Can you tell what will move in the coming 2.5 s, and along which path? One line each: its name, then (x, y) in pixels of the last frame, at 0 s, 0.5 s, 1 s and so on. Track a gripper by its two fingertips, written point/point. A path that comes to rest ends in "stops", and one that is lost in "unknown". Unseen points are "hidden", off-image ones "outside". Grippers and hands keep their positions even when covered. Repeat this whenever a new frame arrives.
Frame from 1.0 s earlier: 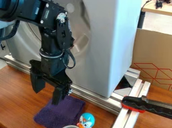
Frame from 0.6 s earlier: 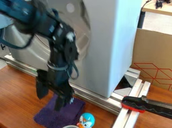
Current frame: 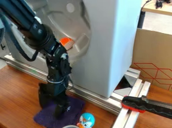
purple cloth: (60, 112) (54, 108) (27, 91) (5, 91) (4, 98) (4, 98)
black robot gripper: (44, 107)/(57, 117) (37, 104)/(51, 113) (12, 86)/(25, 94) (0, 85)/(1, 94) (0, 92)/(0, 101) (0, 92)/(0, 102)

